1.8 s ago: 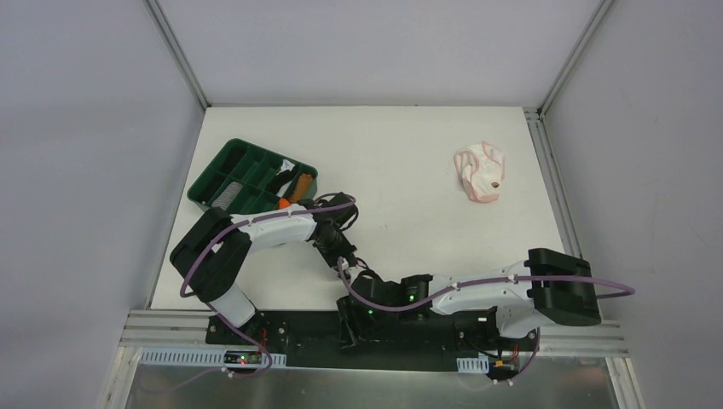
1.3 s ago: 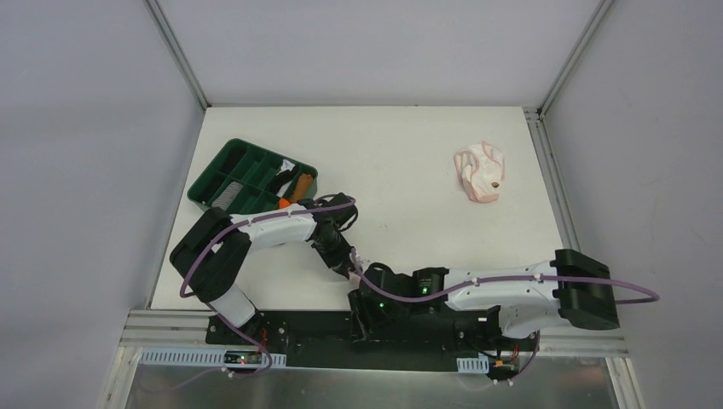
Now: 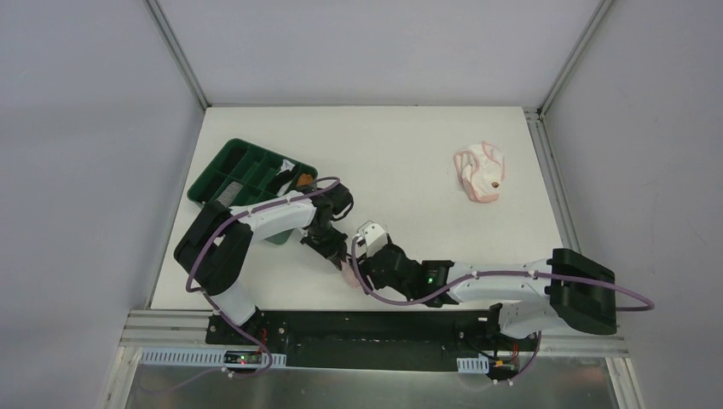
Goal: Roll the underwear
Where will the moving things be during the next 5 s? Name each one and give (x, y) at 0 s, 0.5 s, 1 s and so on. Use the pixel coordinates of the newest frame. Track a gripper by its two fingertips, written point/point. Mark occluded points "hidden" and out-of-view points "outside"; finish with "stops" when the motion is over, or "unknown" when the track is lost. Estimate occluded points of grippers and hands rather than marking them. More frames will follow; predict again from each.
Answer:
pink rolled underwear: (356, 272) (354, 270) (352, 268) (352, 266) (357, 265) (361, 263) (365, 262) (367, 264) (371, 265) (375, 267) (378, 269)
robot's left gripper: (340, 266)/(342, 264) (337, 269)/(339, 267) (337, 268)/(338, 267) (352, 260)/(353, 259) (362, 257)/(364, 256) (362, 260)/(363, 258) (361, 261)/(363, 259) (352, 265)/(370, 251) (350, 261)/(376, 241) (356, 274)/(379, 256) (371, 269)/(388, 256)
robot's right gripper: (356, 273)/(374, 258) (344, 285)/(359, 268) (342, 290)/(356, 273) (356, 284)/(372, 268) (372, 278)/(391, 263) (365, 277)/(378, 266) (370, 271)/(370, 271) (370, 271)/(371, 270) (376, 269)/(377, 269) (381, 266)/(382, 266) (381, 265)/(381, 265)

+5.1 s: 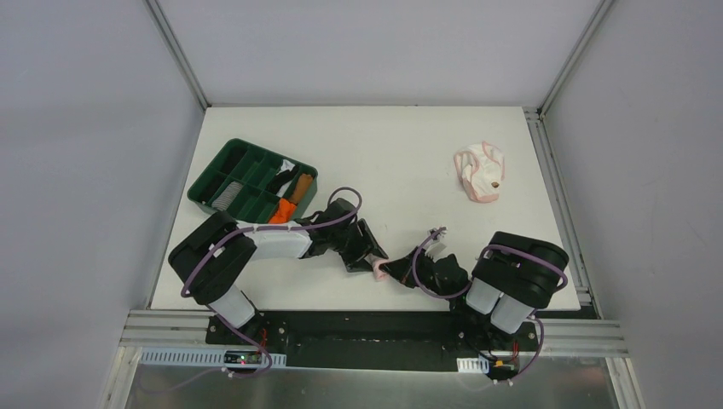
pink rolled underwear: (378, 268) (378, 260) (368, 265) (355, 267) (323, 236) (299, 219) (278, 209) (269, 206) (268, 207) (265, 209) (263, 212)
robot's left gripper: (373, 267)/(387, 256) (379, 261)/(381, 260) (366, 267)/(370, 266) (354, 263)/(357, 263) (332, 228)/(336, 228) (268, 213)/(272, 215) (260, 201)/(264, 202) (270, 206)/(273, 206) (266, 208)/(270, 209) (255, 205)/(259, 206) (256, 211)/(260, 212)
robot's right gripper: (381, 265)/(382, 265) (378, 262)/(385, 266) (382, 253)/(389, 256) (403, 263)/(412, 267) (404, 271)/(416, 276) (395, 265)/(411, 272) (391, 256)/(406, 261) (393, 251)/(409, 257) stops

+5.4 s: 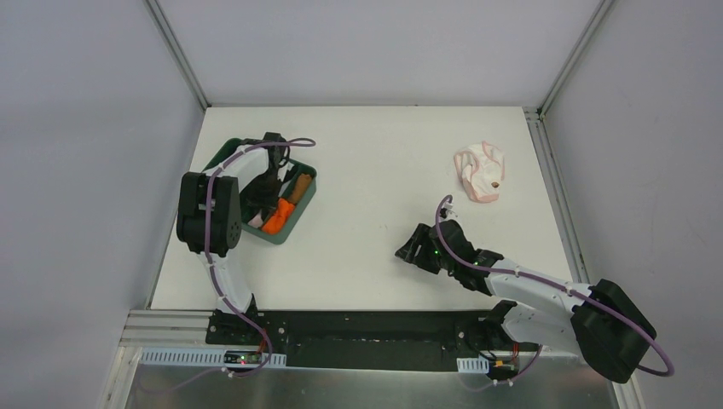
white underwear with pink trim: (480, 172) (480, 172) (480, 172) (480, 172) (480, 172) (477, 172) (438, 202) (407, 231) (410, 215) (402, 201) (398, 210)
robot's left gripper: (255, 217)/(258, 218) (247, 211)/(260, 215) (242, 191)/(257, 193) (288, 183)/(309, 185) (334, 206)/(362, 207) (332, 213)/(359, 214) (309, 196)/(337, 195) (303, 198)/(329, 192) (312, 200)/(338, 195) (290, 195)/(316, 186) (336, 230)/(359, 226)
robot's right gripper: (397, 252)/(412, 259) (399, 253)/(413, 259) (403, 252)/(418, 259) (455, 179)/(474, 198) (464, 176)/(487, 192) (466, 182)/(466, 182) (439, 150)/(439, 150) (423, 232)/(423, 232) (450, 144)/(450, 144) (361, 218)/(376, 223) (429, 214)/(442, 225)

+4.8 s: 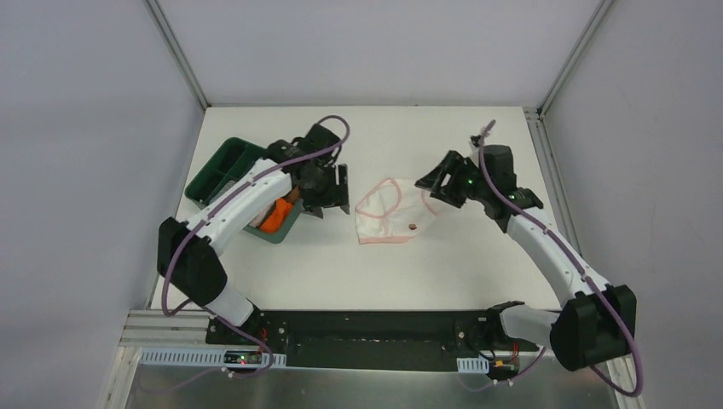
white underwear with pink trim: (396, 210) (400, 210) (402, 209) (415, 201) (416, 188) (405, 172) (401, 165) (406, 161) (397, 159) (400, 158) (391, 171)
robot's left gripper: (322, 214)/(347, 210) (344, 241)/(362, 234) (359, 241)/(365, 238) (383, 204)/(384, 204) (409, 145)/(410, 144) (413, 136)/(415, 136) (413, 126)/(415, 125) (414, 123)/(415, 122) (414, 122)/(415, 122) (411, 120)/(412, 119) (406, 128)/(407, 127)
robot's right gripper: (416, 185)/(430, 194) (430, 221)/(443, 233) (430, 220)/(442, 232) (438, 227)/(450, 241) (438, 227)/(450, 243) (405, 222)/(419, 231) (413, 208)/(415, 223) (402, 196)/(402, 212) (391, 183)/(395, 198) (402, 203)/(402, 203) (414, 204)/(423, 210)

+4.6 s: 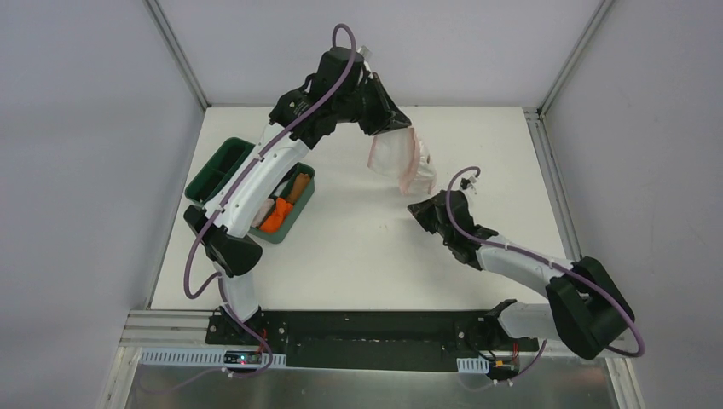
white underwear with pink trim: (402, 158) (388, 175) (382, 178) (375, 184) (369, 191) (369, 194) (375, 201) (383, 209) (401, 174) (404, 180) (396, 217)
robot's left gripper: (409, 122)/(410, 122) (404, 132)/(405, 131) (401, 137)/(402, 137) (366, 150)/(367, 149) (358, 169)/(359, 169) (359, 170)/(360, 170) (358, 170)/(359, 169) (356, 182)/(357, 181) (374, 117)/(375, 116) (343, 232)/(354, 230) (361, 208)/(371, 206)
robot's right gripper: (410, 205)/(410, 205) (404, 213)/(416, 219) (394, 212)/(410, 216) (395, 218)/(411, 224) (380, 218)/(393, 224) (380, 222)/(389, 227) (400, 216)/(400, 216) (437, 211)/(437, 211) (466, 154)/(466, 154) (443, 236)/(456, 244) (440, 229)/(440, 229)

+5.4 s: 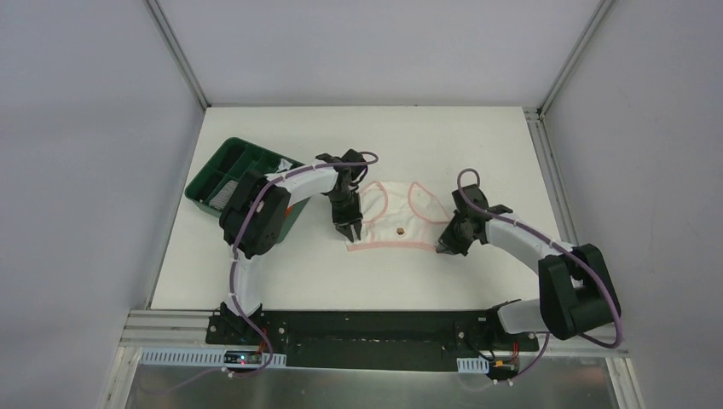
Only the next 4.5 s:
pink rolled underwear: hidden (261, 211) (261, 211) (263, 210) (284, 198) hidden hidden hidden hidden hidden
white underwear with pink trim: (396, 217) (394, 217) (394, 217) (394, 217) (394, 217) (394, 217) (394, 217) (397, 220) (404, 228) (410, 236)
green divided tray: (250, 190) (250, 190) (250, 190) (251, 189) (264, 180) (269, 177) (274, 175) stops
robot's left gripper: (354, 239)/(360, 238) (341, 208)/(365, 206) (296, 204)/(327, 201) (304, 177)/(333, 171) (321, 154)/(348, 145) (331, 129)/(354, 112) (349, 181)/(378, 172) (343, 224)/(373, 215) (341, 219)/(371, 211) (371, 214)/(402, 212)
robot's right gripper: (439, 249)/(439, 249) (451, 263)/(452, 263) (450, 258)/(453, 260) (450, 257)/(453, 260) (451, 261)/(454, 264) (449, 260)/(459, 270) (459, 229)/(469, 240) (448, 226)/(451, 229) (457, 240)/(457, 240) (456, 270)/(458, 272)

